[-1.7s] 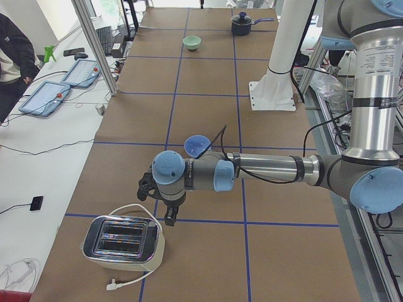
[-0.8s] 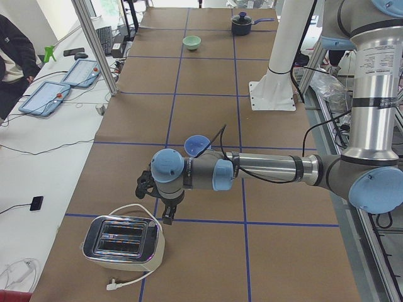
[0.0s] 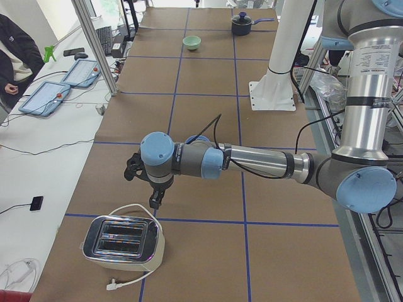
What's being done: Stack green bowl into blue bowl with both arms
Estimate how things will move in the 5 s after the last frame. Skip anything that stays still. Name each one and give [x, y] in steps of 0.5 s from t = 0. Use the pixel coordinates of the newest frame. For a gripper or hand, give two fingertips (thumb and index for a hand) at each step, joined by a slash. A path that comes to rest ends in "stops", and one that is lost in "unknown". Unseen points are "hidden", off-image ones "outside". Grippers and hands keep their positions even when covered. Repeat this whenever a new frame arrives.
blue bowl: [197, 146] hidden hidden hidden hidden [193, 145] [186, 126] [185, 108] [189, 92] [193, 91] [196, 89]
person's hand: [16, 87]/[18, 91] [21, 87]/[22, 91] [25, 87]/[25, 91] stops
robot's left gripper: [158, 204]/[167, 181] [154, 191]/[165, 171] [164, 175]/[172, 157] [178, 165]/[184, 150] [185, 163]/[191, 151] [188, 154]/[189, 153] [186, 142]/[186, 141] [185, 113]/[185, 113] [191, 98]/[191, 98] [195, 95]/[195, 95] [197, 95]/[197, 95]
robot's right gripper: [197, 9]/[195, 3] [194, 9]/[192, 4] [193, 15]/[191, 10] [192, 18]/[190, 13] stops

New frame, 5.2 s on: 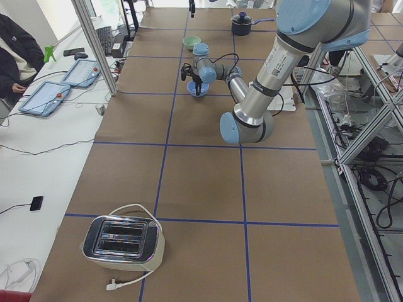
green bowl: [191, 43] [191, 43] [191, 43] [191, 43] [191, 43] [191, 43] [191, 43] [191, 43] [190, 43] [187, 45] [184, 50]
robot's left gripper: [197, 96]/[197, 95] [197, 96]/[198, 95] [194, 96]/[194, 89] [179, 107]/[182, 94] [160, 148]/[168, 132] [156, 199]/[169, 179] [158, 210]/[172, 189] [161, 213]/[174, 192] [168, 218]/[176, 195] [176, 222]/[180, 198] [179, 220]/[182, 196]
robot's right gripper: [192, 19]/[190, 13] [192, 19]/[190, 13] [192, 19]/[190, 13] [191, 23]/[189, 17] [190, 28]/[188, 23] [189, 35]/[186, 30] [189, 40]/[187, 35] [188, 39]/[188, 39] [188, 40]/[188, 39] [184, 39]/[184, 38] [181, 43]/[181, 43]

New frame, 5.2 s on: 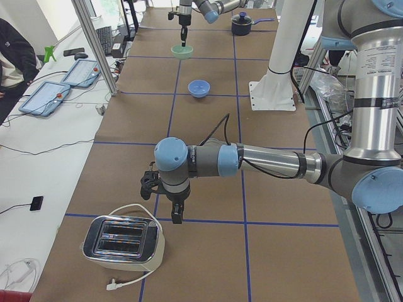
green bowl: [182, 52] [190, 66] [194, 76] [196, 81] [198, 87] stops
robot's right gripper: [182, 47]/[182, 47] [191, 64]/[191, 63] [199, 74]/[199, 73] [199, 76]/[199, 76] [197, 80]/[197, 80] [198, 80]/[198, 80] [198, 80]/[198, 80] [198, 80]/[198, 80] [198, 81]/[198, 79] [185, 66]/[187, 60] [173, 38]/[173, 32]

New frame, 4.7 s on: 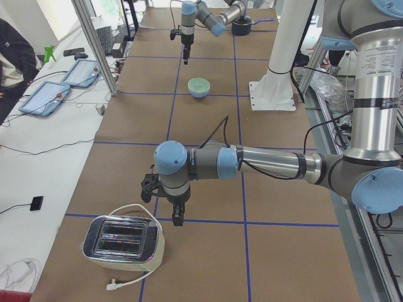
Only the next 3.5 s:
robot's right gripper: [180, 57]/[181, 51] [173, 31]/[172, 25] [183, 13]/[182, 7] [198, 8]/[198, 2] stops

